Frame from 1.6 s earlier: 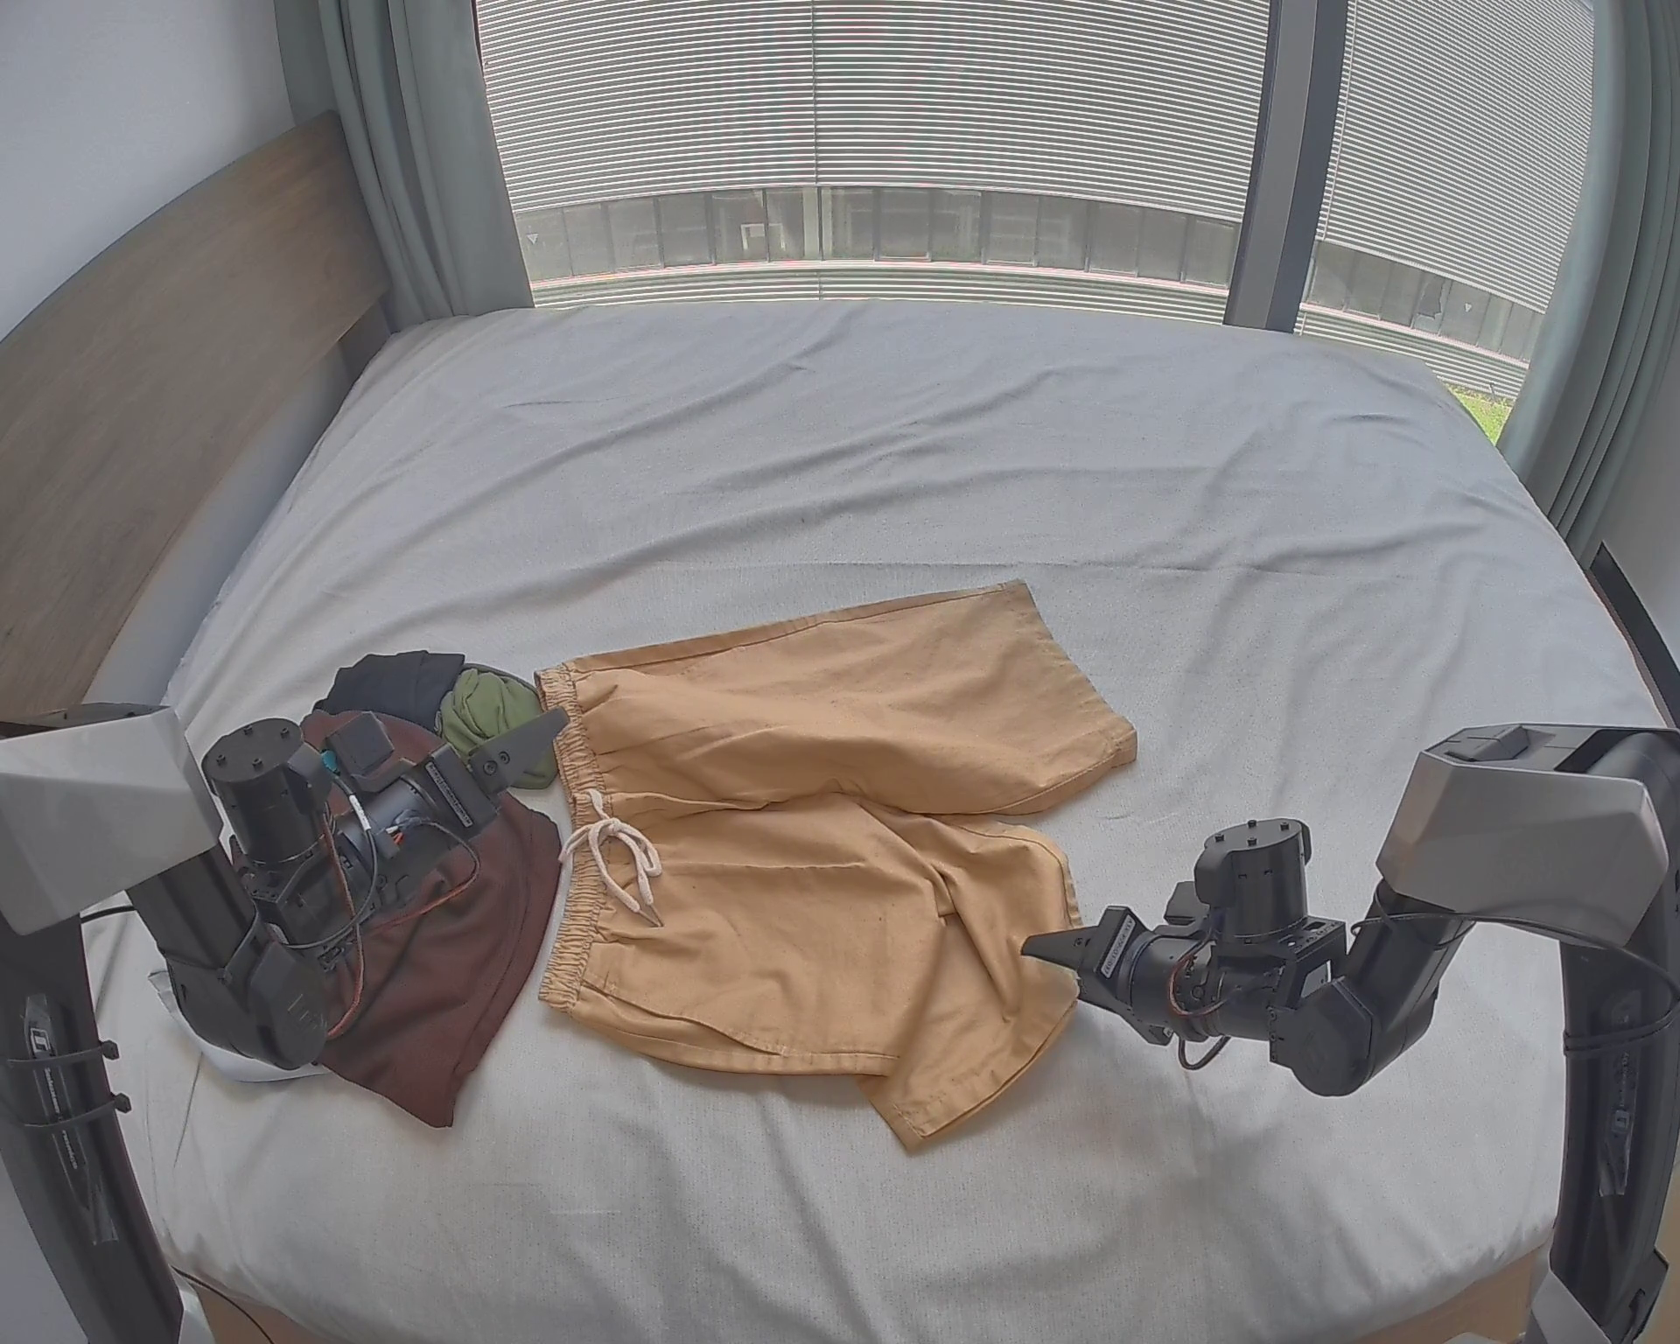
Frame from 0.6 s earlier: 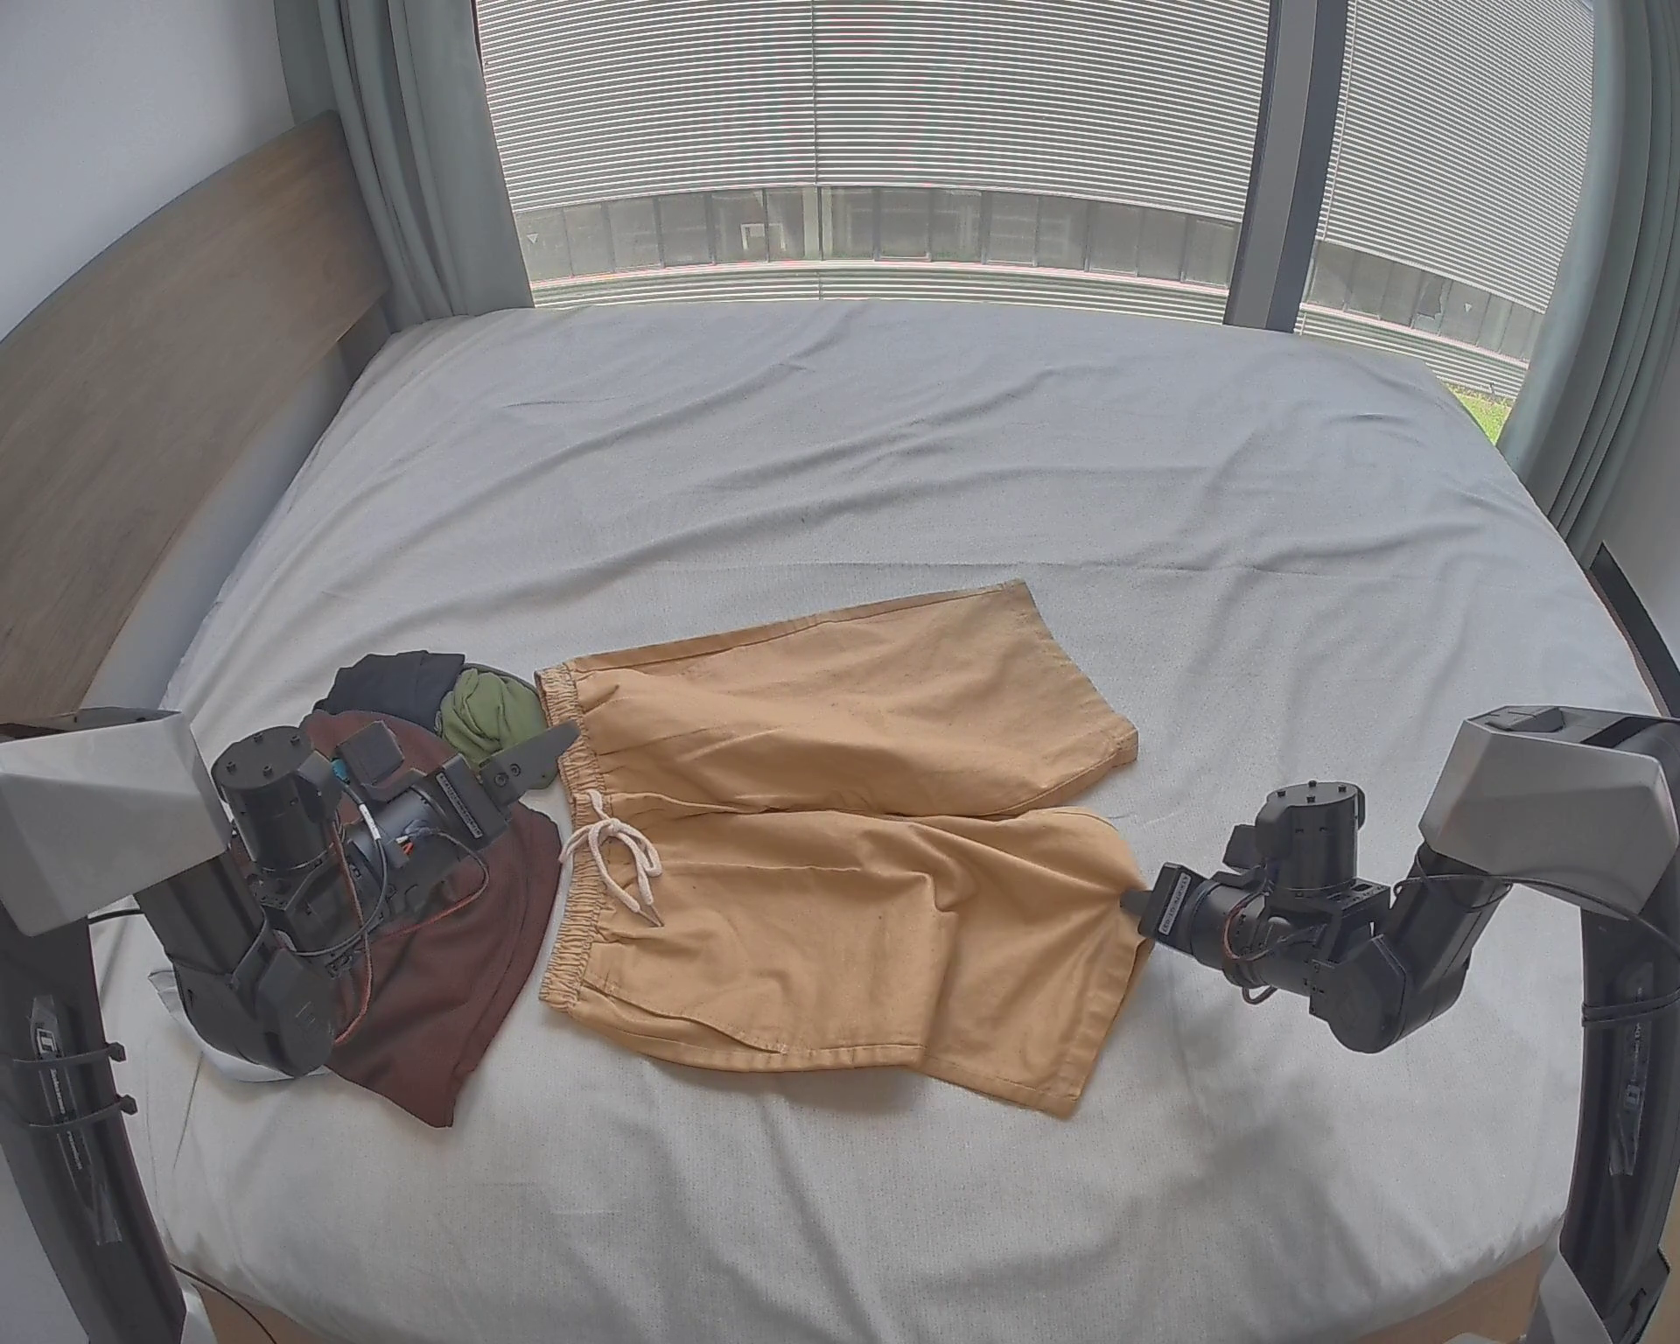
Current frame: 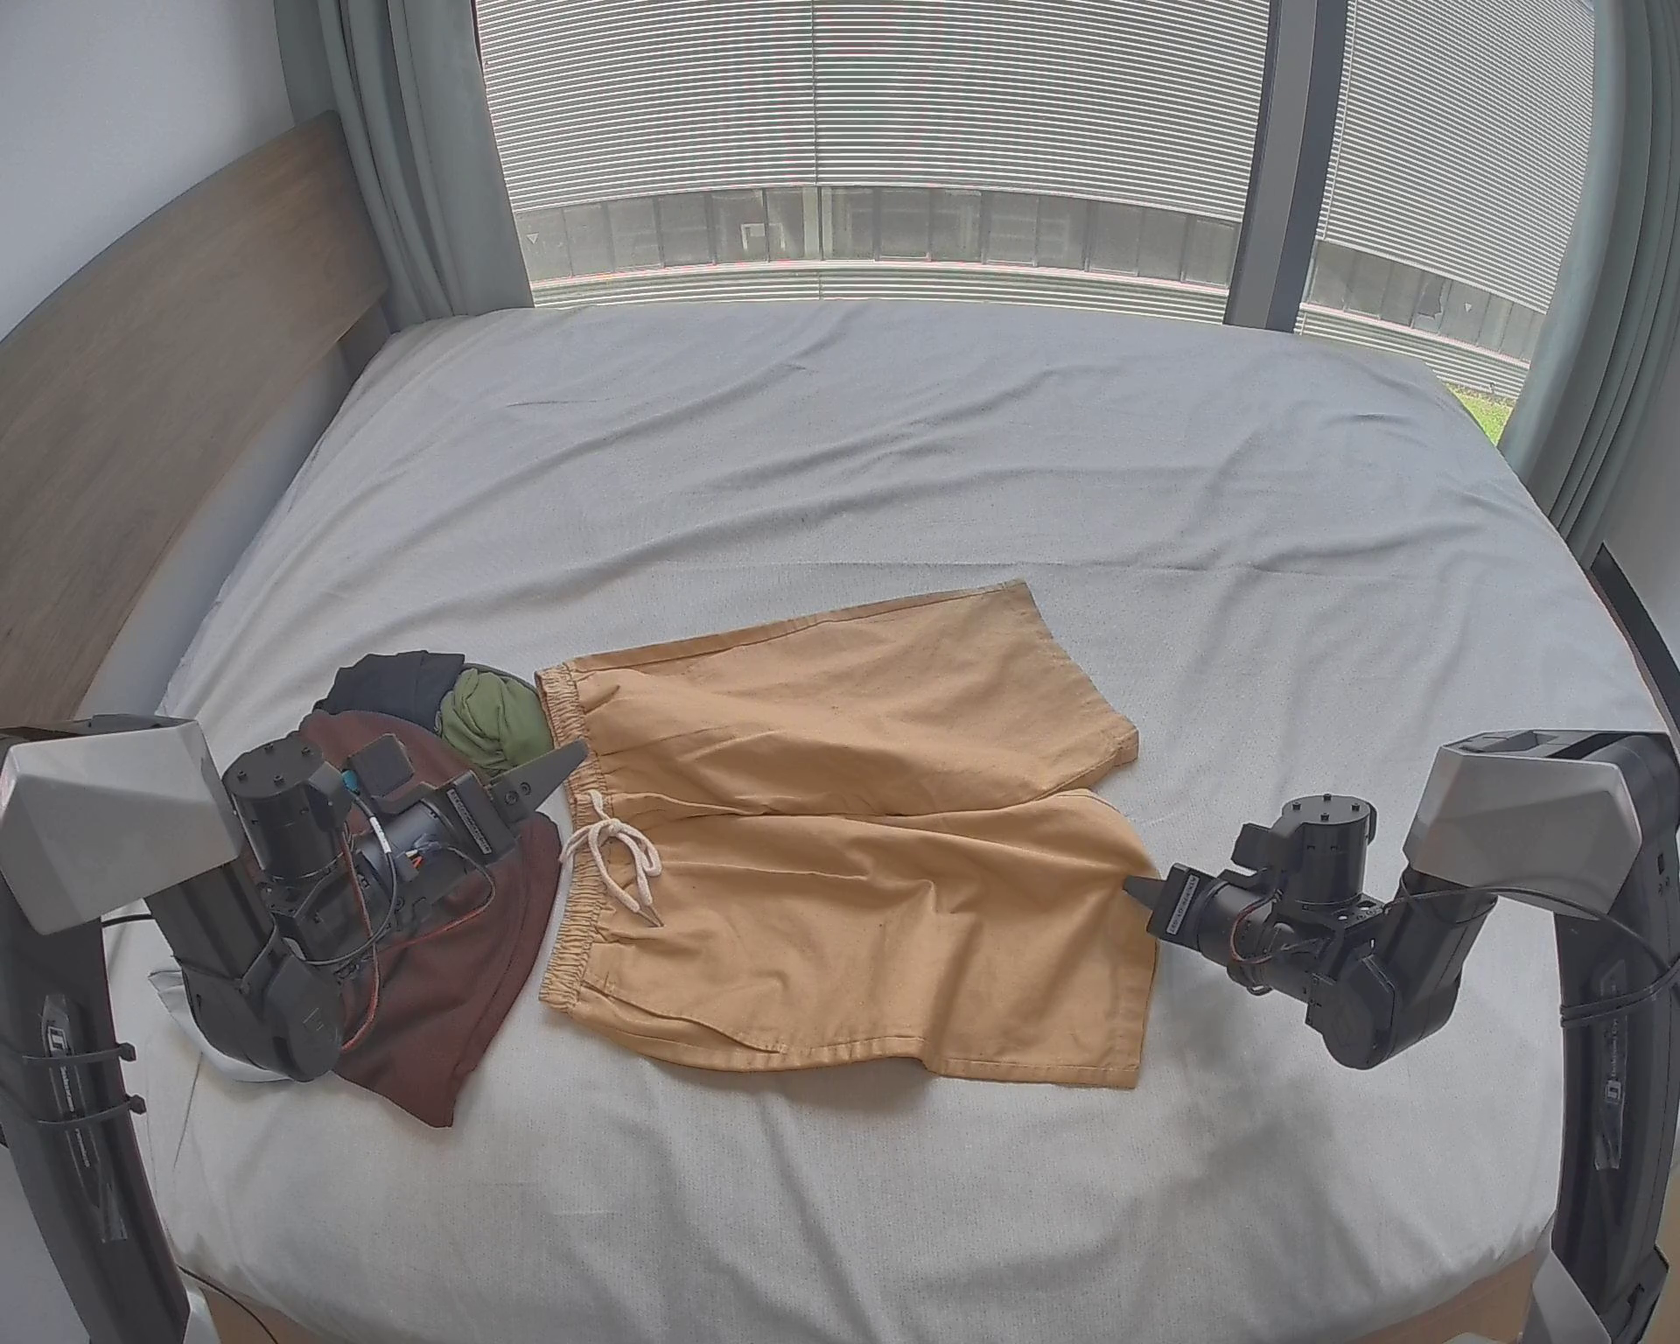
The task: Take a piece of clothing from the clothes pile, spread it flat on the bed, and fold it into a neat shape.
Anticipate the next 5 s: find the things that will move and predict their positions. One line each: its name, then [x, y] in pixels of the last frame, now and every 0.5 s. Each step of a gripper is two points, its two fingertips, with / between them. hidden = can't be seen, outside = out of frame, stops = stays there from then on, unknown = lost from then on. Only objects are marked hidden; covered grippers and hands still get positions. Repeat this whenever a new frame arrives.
robot's left gripper: [514, 778]/[579, 747] [514, 779]/[579, 747] [516, 778]/[581, 747] [524, 782]/[590, 752] [525, 784]/[591, 754] [525, 793]/[591, 763] [522, 805]/[588, 775] [517, 880]/[588, 856] [531, 975]/[607, 952] [540, 994]/[616, 971] [569, 984]/[584, 979]
robot's right gripper: [1129, 874]/[1152, 883] [1097, 839]/[1154, 904] [1112, 739]/[1146, 820] [1139, 748]/[1170, 826] [1131, 760]/[1163, 834] [1180, 785]/[1182, 789] [1192, 772]/[1195, 779] [1139, 743]/[1196, 794] [1123, 730]/[1186, 775] stops

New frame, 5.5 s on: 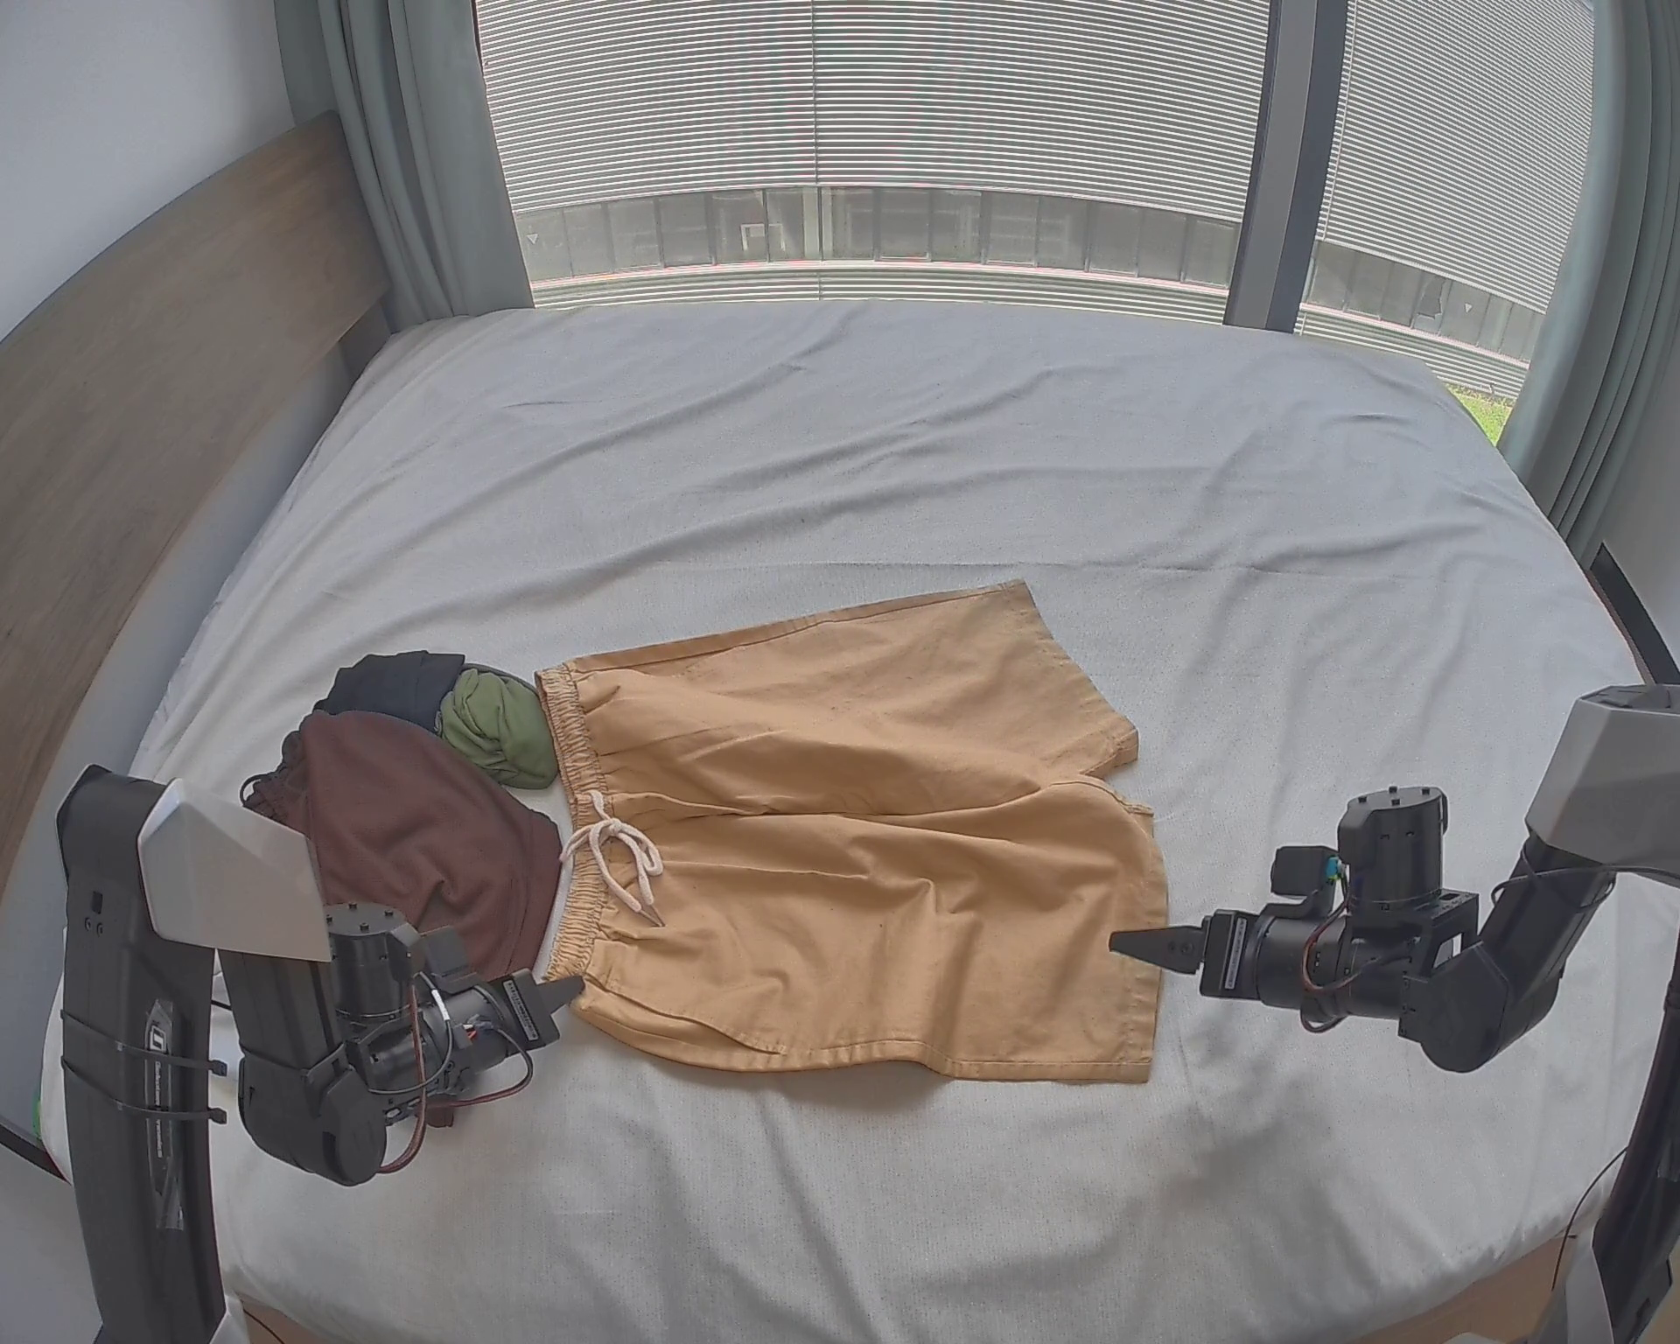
tan drawstring shorts: [850, 843] [850, 843] [850, 843] [850, 843] [850, 843] [856, 864] [863, 890] [870, 915] [873, 936] [874, 940] [872, 917]
robot's left gripper: [573, 981]/[579, 979] [575, 979]/[580, 977] [576, 978]/[581, 976] [576, 977]/[582, 975] [576, 976]/[581, 974] [576, 978]/[582, 976] [575, 1057]/[581, 1056] [564, 1122]/[570, 1122] [558, 1160]/[564, 1161] [570, 1175]/[576, 1176] [569, 1132]/[575, 1133]
robot's right gripper: [1115, 930]/[1197, 941] [1113, 1013]/[1196, 1025] [1081, 1033]/[1166, 1048] [1052, 1012]/[1135, 1028] [1067, 1044]/[1136, 1056] [1113, 1047]/[1119, 1049] [1163, 1070]/[1169, 1071] [1185, 1115]/[1192, 1115] [1209, 1149]/[1216, 1148] [1215, 1152]/[1222, 1151] [1215, 1049]/[1221, 1049]

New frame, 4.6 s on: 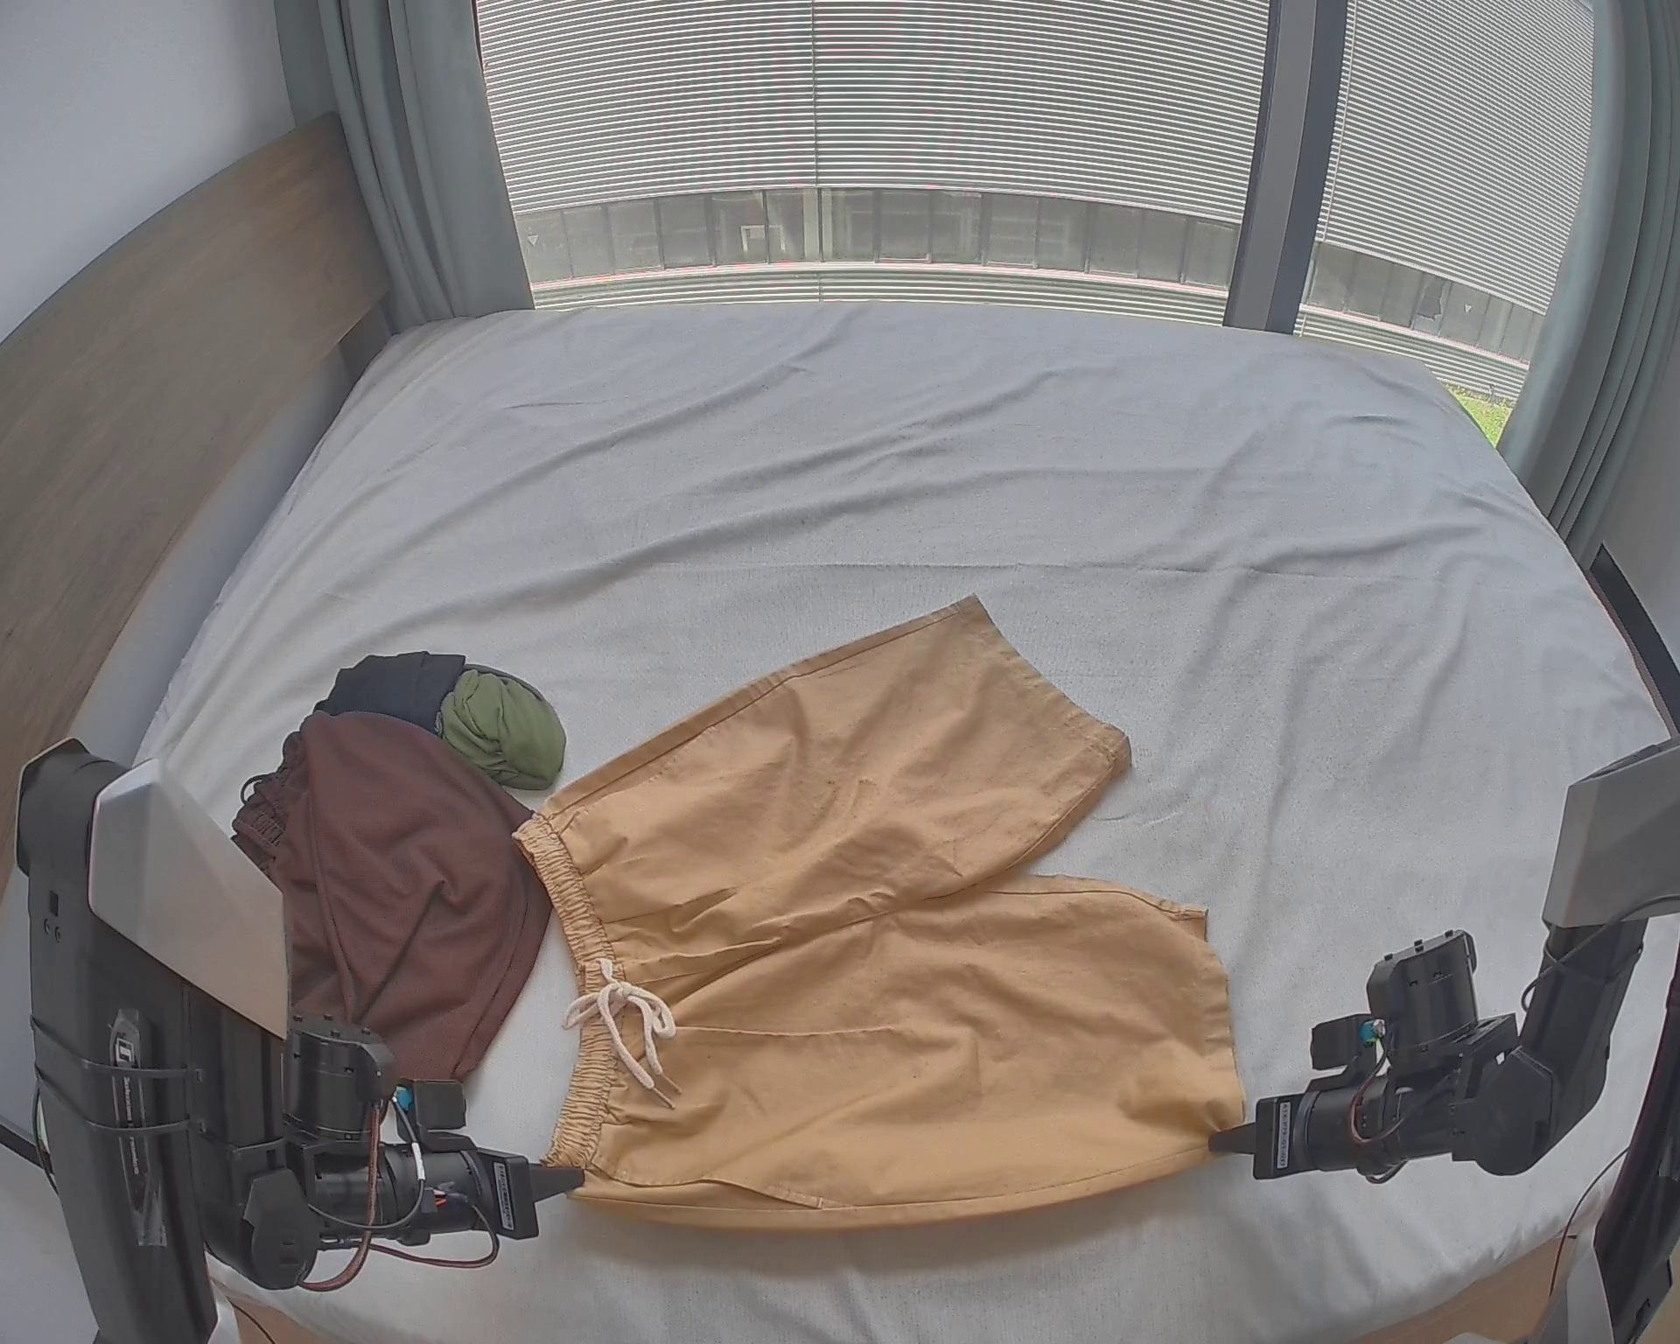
tan drawstring shorts: [874, 940] [871, 912] [869, 884] [866, 856] [869, 832] [864, 815] [858, 798] [842, 800] [831, 802] stops
robot's left gripper: [570, 1174]/[577, 1175] [570, 1104]/[576, 1104] [568, 1030]/[574, 1030] [563, 994]/[569, 993] [554, 948]/[560, 946] [547, 918]/[553, 916] [539, 887]/[545, 883] [521, 869]/[526, 865] [515, 857]/[520, 853] stops
robot's right gripper: [1216, 1138]/[1223, 1137] [1214, 1020]/[1220, 1020] [1203, 902]/[1209, 902] [1190, 826]/[1196, 826] [1180, 758]/[1187, 759] [1160, 653]/[1166, 655] [1129, 601]/[1135, 603] [1100, 578]/[1104, 579] [1077, 579]/[1081, 580] [1059, 568]/[1063, 569] [1042, 596]/[1069, 602]

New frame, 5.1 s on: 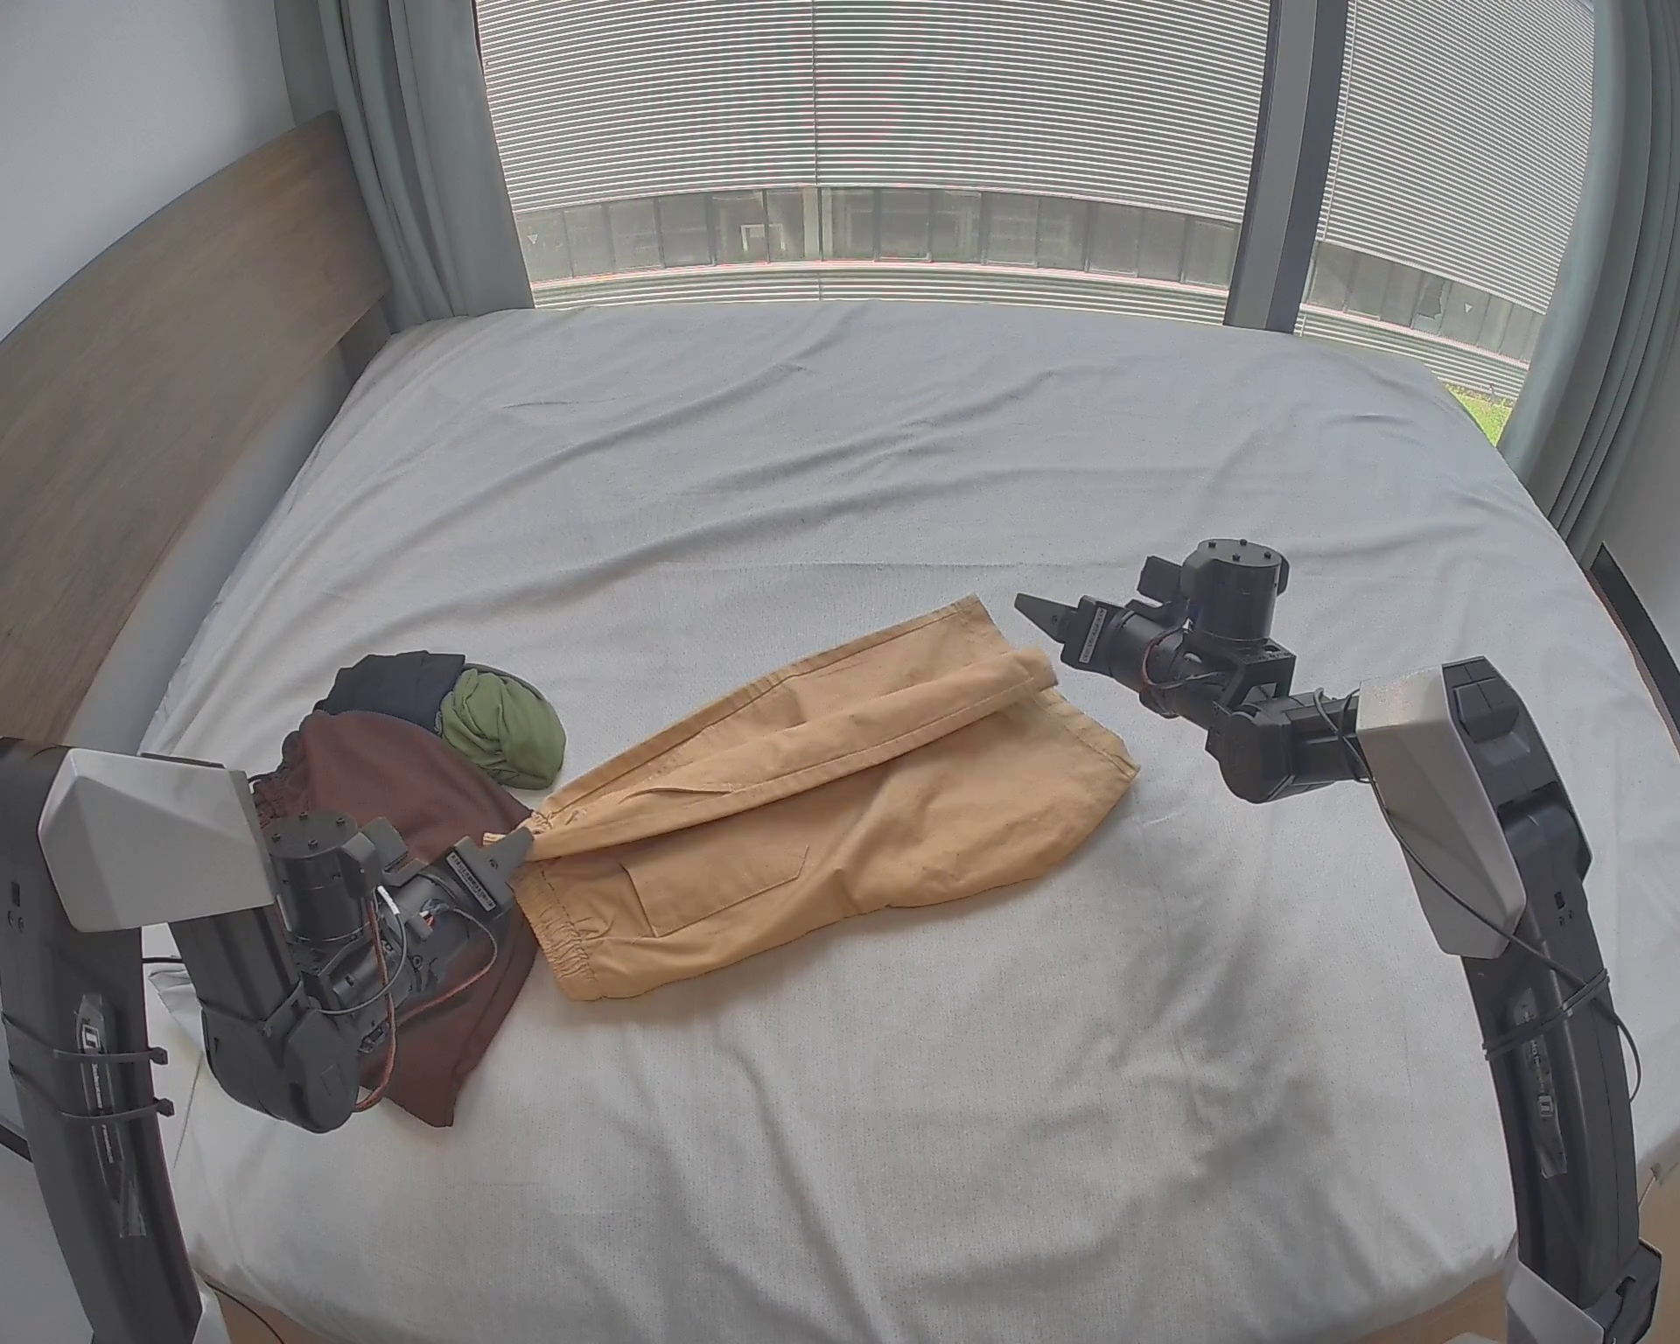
tan drawstring shorts: [819, 809] [819, 809] [819, 809] [819, 809] [819, 809] [819, 809] [819, 809] [819, 809] [821, 810] [837, 819] [888, 867]
robot's left gripper: [500, 854]/[524, 836] [473, 840]/[536, 778] [490, 841]/[558, 782] [519, 867]/[593, 814] [528, 878]/[603, 827] stops
robot's right gripper: [1025, 596]/[1082, 609] [1025, 543]/[1104, 571] [1030, 658]/[1115, 686] [1023, 699]/[1106, 738] [1021, 761]/[1105, 798] [1010, 811]/[1093, 847] [958, 804]/[1036, 849] [927, 781]/[999, 827] [969, 820]/[977, 824] [997, 823]/[1002, 826] [1062, 887]/[1068, 890]

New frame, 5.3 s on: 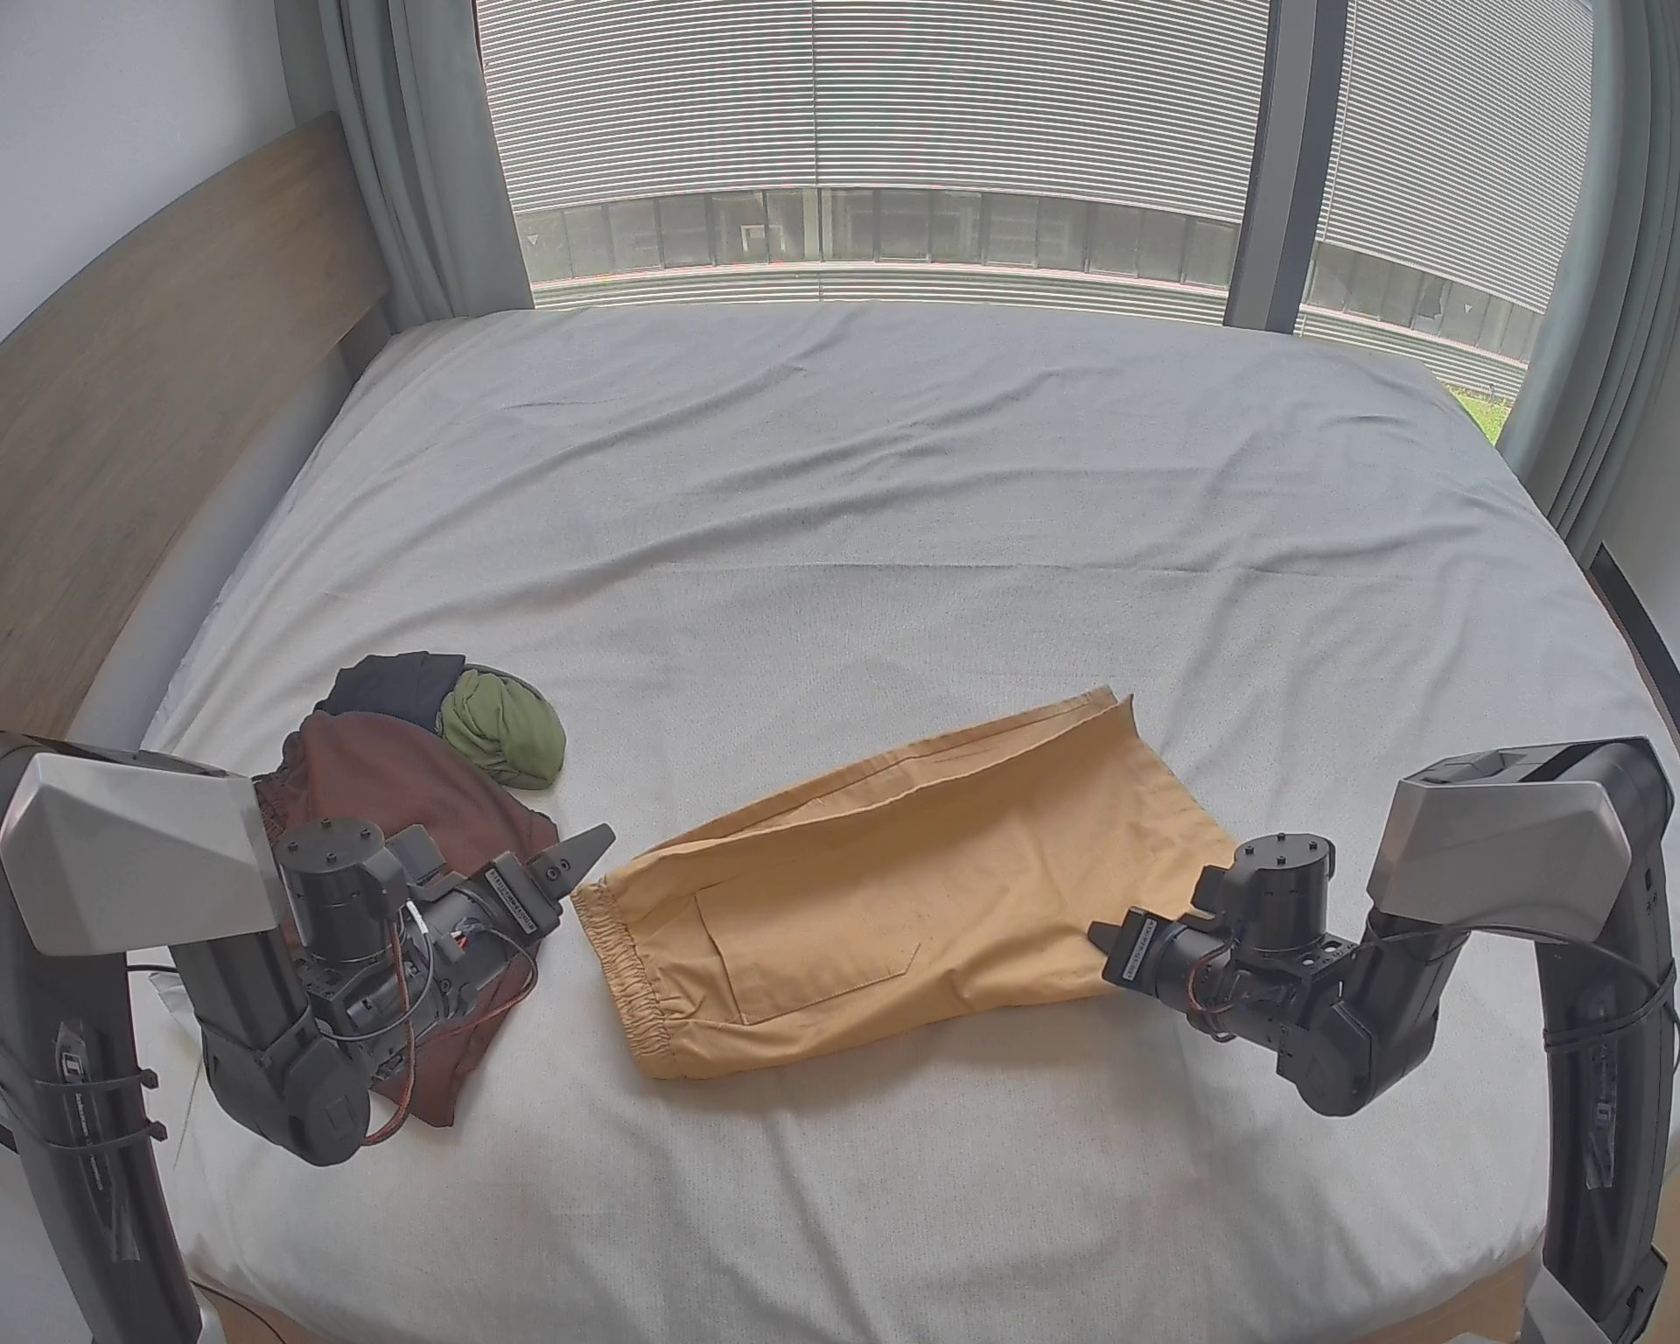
robot's left gripper: [531, 883]/[606, 832] [532, 883]/[607, 832] [537, 886]/[613, 836] [553, 897]/[630, 847] [623, 880]/[699, 829] [644, 878]/[717, 829] [628, 877]/[700, 827] [594, 934]/[671, 882] [600, 975]/[679, 927] [632, 969]/[709, 923] [643, 985]/[721, 940]
robot's right gripper: [1094, 922]/[1100, 924] [1103, 949]/[1128, 957] [1111, 990]/[1195, 1012] [1141, 907]/[1220, 928] [1083, 815]/[1160, 843] [1089, 795]/[1158, 832] [1107, 774]/[1175, 813] [1108, 777]/[1175, 817] [1102, 788]/[1170, 827] stops

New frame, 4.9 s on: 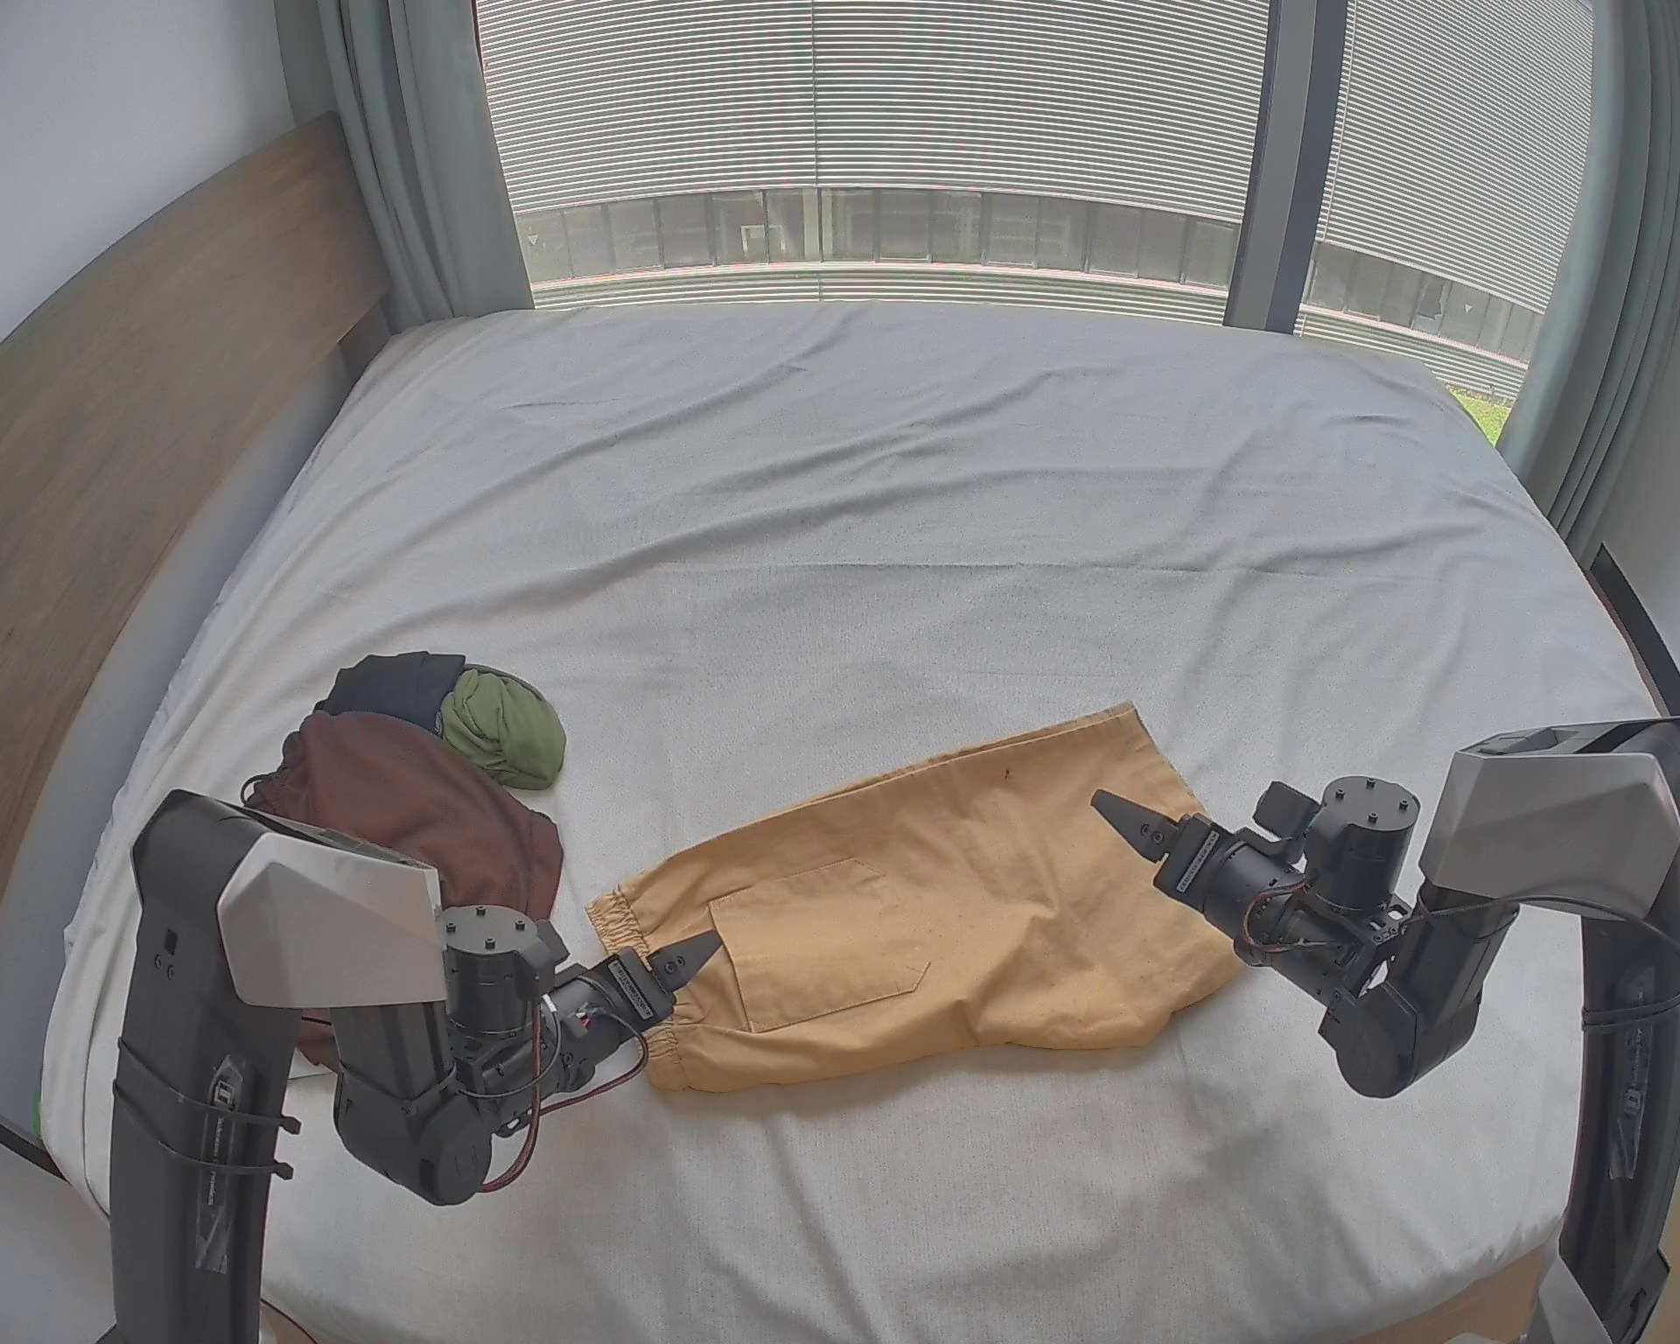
tan drawstring shorts: [937, 914] [937, 914] [940, 911] [916, 921] [852, 933] [787, 945] [789, 943] [836, 931] [875, 924] [904, 924] [919, 927]
robot's left gripper: [637, 981]/[714, 936] [681, 965]/[753, 914] [703, 949]/[745, 918] [685, 954]/[693, 946] [609, 953]/[616, 946] [507, 953]/[513, 946] [529, 941]/[536, 934] [677, 891]/[684, 884] [785, 829]/[792, 821] [870, 831]/[877, 823] [924, 850]/[931, 843]

